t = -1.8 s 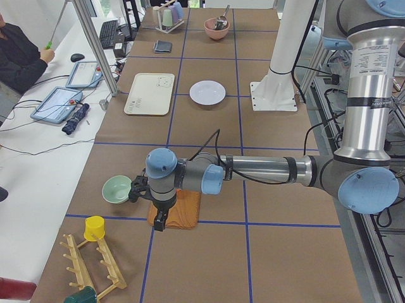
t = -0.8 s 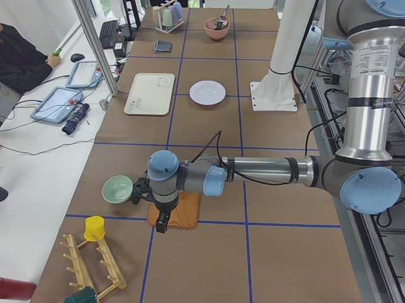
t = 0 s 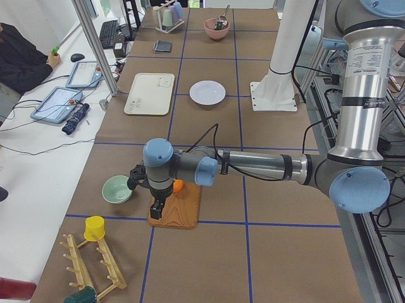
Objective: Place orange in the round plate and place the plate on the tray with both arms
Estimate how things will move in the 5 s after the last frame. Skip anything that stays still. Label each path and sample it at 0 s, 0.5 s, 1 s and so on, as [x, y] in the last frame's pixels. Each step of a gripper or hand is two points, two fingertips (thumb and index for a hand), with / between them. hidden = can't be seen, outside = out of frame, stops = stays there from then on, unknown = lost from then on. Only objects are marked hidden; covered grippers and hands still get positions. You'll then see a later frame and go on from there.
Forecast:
orange: [177, 184] [177, 184] [177, 184] [177, 184] [177, 184] [177, 184] [177, 184] [177, 184] [174, 170] [175, 139] [179, 102]
robot's left gripper: [159, 214]/[168, 194] [164, 193]/[169, 175] [171, 188]/[175, 171] [173, 188]/[176, 171] [173, 189]/[176, 173] [172, 193]/[176, 177] [172, 191]/[175, 175] [172, 191]/[175, 176] [173, 181]/[176, 169] [163, 146]/[165, 135] [175, 108]/[175, 99]

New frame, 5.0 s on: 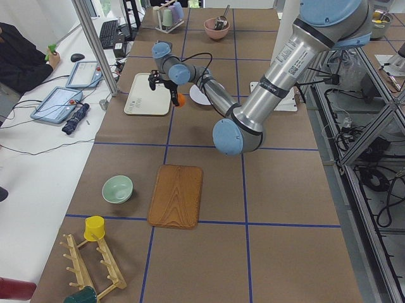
orange: [179, 100] [193, 94] [206, 88] [207, 92] [207, 95] stops
robot's left gripper: [176, 107]/[176, 98] [197, 94]/[195, 86] [206, 94]/[204, 86] [205, 96]/[204, 88] [206, 99]/[205, 91] [206, 91]/[204, 80] [193, 91]/[191, 79] [169, 113]/[169, 100] [153, 132]/[155, 118] [151, 136]/[153, 122] [150, 136]/[153, 122]
robot's right gripper: [200, 4]/[200, 0] [200, 4]/outside [200, 4]/outside [200, 4]/outside [200, 3]/outside [200, 3]/outside [197, 5]/[196, 2] [190, 22]/[191, 19] [189, 46]/[193, 44] [192, 58]/[195, 59] [201, 68]/[203, 70]

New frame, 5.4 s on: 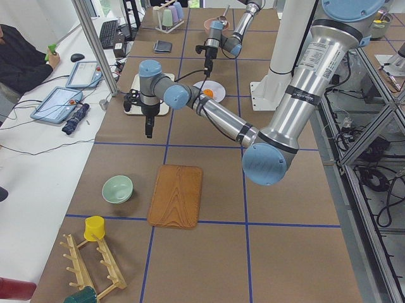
orange: [207, 95] [207, 95] [207, 95] [207, 95] [207, 95] [207, 95] [206, 97] [205, 98] [193, 94] [181, 89] hidden
white round plate: [208, 93] [208, 93] [208, 93] [208, 93] [208, 93] [208, 93] [207, 93] [205, 93] [195, 88] [185, 83] [170, 83]
human hand on the right: [52, 53]/[56, 53] [51, 51]/[57, 52] [51, 48]/[57, 51] [51, 48]/[57, 51] [42, 46]/[48, 49] [29, 44]/[34, 46] outside outside outside outside outside
robot's right gripper: [205, 73]/[207, 76] [205, 77]/[208, 79] [205, 78]/[208, 81] [205, 80]/[208, 82] [205, 82]/[207, 84] [204, 83]/[207, 85] [204, 85]/[206, 86] [204, 85]/[204, 86] [203, 83]/[203, 84] [193, 76]/[193, 77] [170, 72]/[171, 73]

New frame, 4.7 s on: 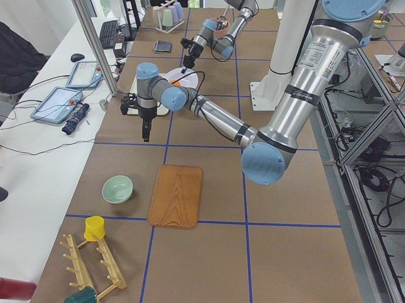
orange: [175, 86] hidden hidden hidden hidden hidden hidden hidden hidden [146, 92] [146, 92]
white round plate: [180, 81] [160, 84] [153, 87] [152, 88] stops
robot's left gripper: [147, 141]/[149, 128] [147, 142]/[149, 128] [145, 142]/[148, 128] [143, 142]/[146, 129] [143, 142]/[146, 129] [143, 142]/[146, 129] [143, 143]/[146, 130] [147, 150]/[150, 137] [151, 178]/[157, 161] [165, 208]/[169, 186] [173, 221]/[177, 197]
robot's right gripper: [183, 72]/[183, 73] [160, 74]/[161, 74] [153, 77]/[154, 78] [153, 78]/[154, 78] [153, 78]/[155, 79] [162, 71]/[168, 69] [170, 47]/[175, 43] [182, 18]/[184, 12] [194, 4]/outside [201, 1]/outside outside

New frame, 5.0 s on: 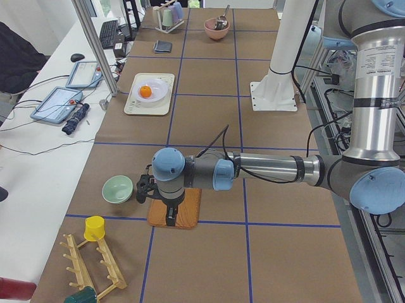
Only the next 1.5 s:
robot's left gripper: [173, 221]/[177, 197] [175, 229]/[178, 205] stops

